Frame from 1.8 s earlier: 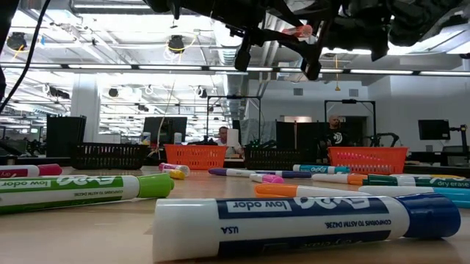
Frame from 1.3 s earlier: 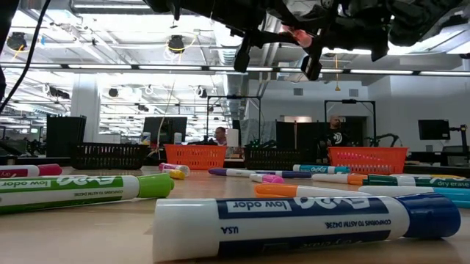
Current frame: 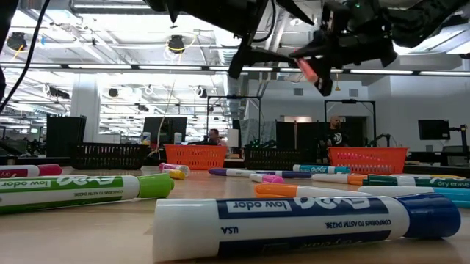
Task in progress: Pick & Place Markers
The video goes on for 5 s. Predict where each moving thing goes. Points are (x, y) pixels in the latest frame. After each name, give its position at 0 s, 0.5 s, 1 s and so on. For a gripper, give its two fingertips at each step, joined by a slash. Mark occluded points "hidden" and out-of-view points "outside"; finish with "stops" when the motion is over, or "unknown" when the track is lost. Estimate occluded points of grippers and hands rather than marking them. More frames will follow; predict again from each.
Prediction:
orange highlighter: (306, 68) (333, 89) (355, 113) (358, 137) (359, 150) hidden hidden hidden hidden hidden hidden
robot's left gripper: (295, 59)/(312, 24) (275, 85)/(297, 57) (230, 85)/(250, 60) (192, 62)/(208, 37) (191, 64)/(207, 40) (191, 64)/(207, 40) (191, 64)/(207, 40) (192, 64)/(208, 39) (193, 64)/(209, 39) (196, 60)/(210, 32) (194, 51)/(207, 18)
robot's right gripper: (290, 59)/(289, 64) (323, 92)/(325, 94) (341, 116)/(342, 117) (347, 146)/(348, 146) (352, 155)/(353, 154) (351, 148)/(353, 145) (347, 104)/(351, 106) (352, 51)/(354, 59) (357, 29)/(356, 40) (357, 1)/(352, 13) outside/(348, 4)

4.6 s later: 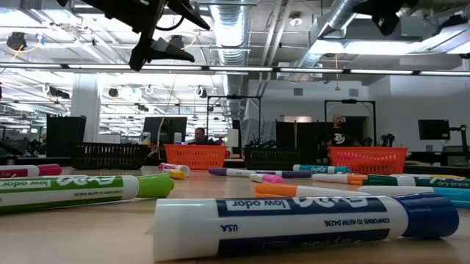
magenta dry erase marker: (22, 172) (22, 172) (22, 172) (22, 172) (22, 172) (22, 172) (22, 172) (22, 172) (27, 172) (28, 162) (95, 90)
robot's left gripper: (196, 58)/(210, 29) (194, 49)/(207, 16) (193, 48)/(206, 14) (133, 98)/(158, 65) (7, 122)/(55, 104) (7, 149)/(56, 137) outside/(30, 169) outside/(24, 182) outside/(8, 192) (1, 178)/(15, 176) (106, 109)/(115, 103)
robot's right gripper: outside/(353, 10) outside/(345, 9) (328, 60)/(327, 67) (316, 57)/(315, 66) (313, 53)/(312, 62) (313, 53)/(311, 61) (313, 53)/(311, 61) (312, 53)/(311, 61) (312, 53)/(311, 61) (311, 51)/(310, 59) (308, 43)/(307, 53)

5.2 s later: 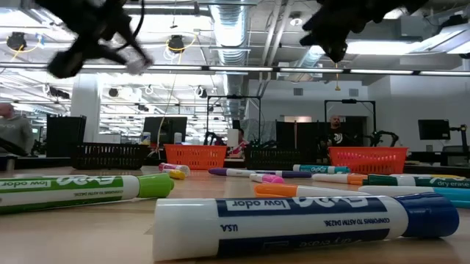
magenta dry erase marker: (129, 56) (200, 26) (216, 25) (218, 23) (217, 23) (220, 18) (230, 20) (230, 22) (232, 27) (243, 48) (260, 83)
robot's left gripper: (148, 71)/(154, 64) (204, 30)/(207, 22) (219, 27)/(222, 19) (220, 24)/(223, 16) (220, 24)/(223, 16) (221, 21)/(224, 12) (232, 21)/(235, 13) (233, 21)/(235, 12) (235, 21)/(239, 2) (213, 21)/outside (205, 35)/(213, 16)
robot's right gripper: (305, 30)/(302, 41) outside/(263, 20) (241, 8)/(240, 34) (223, 6)/(221, 34) (220, 17)/(220, 40) (220, 13)/(220, 35) (221, 18)/(221, 37) (222, 25)/(221, 32) (222, 26)/(222, 31) (230, 51)/(230, 55) (264, 88)/(265, 88)

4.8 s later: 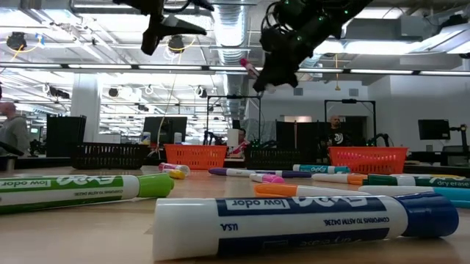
magenta dry erase marker: (257, 75) (264, 94) (270, 115) (275, 138) (276, 142) (274, 144) (272, 146) hidden hidden hidden hidden
robot's right gripper: (256, 88)/(257, 89) (267, 94)/(267, 94) (277, 141)/(277, 140) (283, 151)/(282, 150) (285, 151)/(284, 151) (282, 152)/(281, 151) (280, 160)/(279, 159) (280, 162)/(278, 161) (278, 145)/(277, 144) (290, 58)/(287, 65) (344, 41)/(339, 50)

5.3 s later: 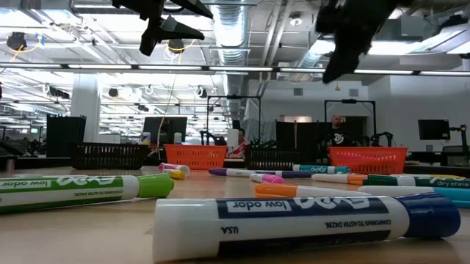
teal dry erase marker: (321, 169) (321, 169) (321, 169) (321, 169) (320, 169) (320, 169) (319, 169) (313, 147) (304, 98) (292, 85) (268, 120)
robot's right gripper: (326, 80)/(325, 84) (313, 139)/(314, 143) (309, 158)/(312, 160) (315, 167)/(317, 167) (316, 173)/(318, 172) (315, 174)/(317, 173) (315, 174)/(315, 173) (311, 159)/(311, 160) (298, 65)/(296, 72) (288, 113)/(287, 116) (264, 122)/(264, 121)

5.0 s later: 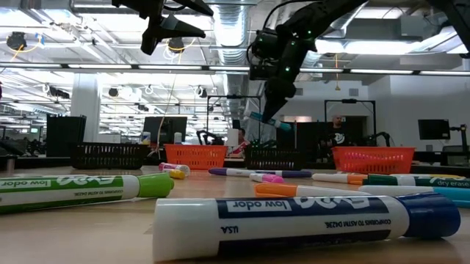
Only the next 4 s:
teal dry erase marker: (268, 120) (269, 139) hidden hidden hidden hidden hidden hidden hidden
robot's right gripper: (264, 122)/(264, 121) (266, 142)/(266, 142) (271, 153)/(270, 153) (270, 157)/(269, 156) (273, 126)/(271, 126) (299, 23)/(295, 32) outside/(346, 3) (402, 16)/(386, 34) outside/(452, 102)

